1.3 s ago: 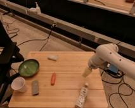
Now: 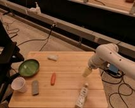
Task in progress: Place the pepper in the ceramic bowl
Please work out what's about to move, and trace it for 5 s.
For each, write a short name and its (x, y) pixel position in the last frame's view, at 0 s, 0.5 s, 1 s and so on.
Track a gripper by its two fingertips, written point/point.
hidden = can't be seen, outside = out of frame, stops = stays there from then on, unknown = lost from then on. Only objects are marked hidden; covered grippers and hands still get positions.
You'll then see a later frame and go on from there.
robot's right gripper: (84, 76)/(89, 65) (84, 76)/(89, 65) (84, 76)/(89, 64) (76, 74)/(78, 61) (62, 78)/(62, 65) (64, 78)/(63, 64) (64, 78)/(61, 65) (59, 80)/(56, 67) (59, 80)/(56, 67) (56, 82)/(52, 70) (55, 85)/(50, 74)

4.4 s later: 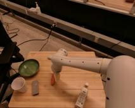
red pepper: (53, 79) (53, 79) (54, 78) (55, 75) (54, 66) (51, 54) (47, 49) (42, 48) (39, 49) (27, 53) (23, 59)
robot's right gripper: (57, 81)/(53, 69) (55, 85)/(51, 73) (54, 84)/(51, 78) (53, 78)/(53, 77) (52, 69)/(51, 69) (51, 55)/(51, 54) (44, 48)/(45, 48) (42, 48)/(42, 47) (40, 48)/(41, 48) (25, 54)/(26, 51) (22, 66)/(24, 55)

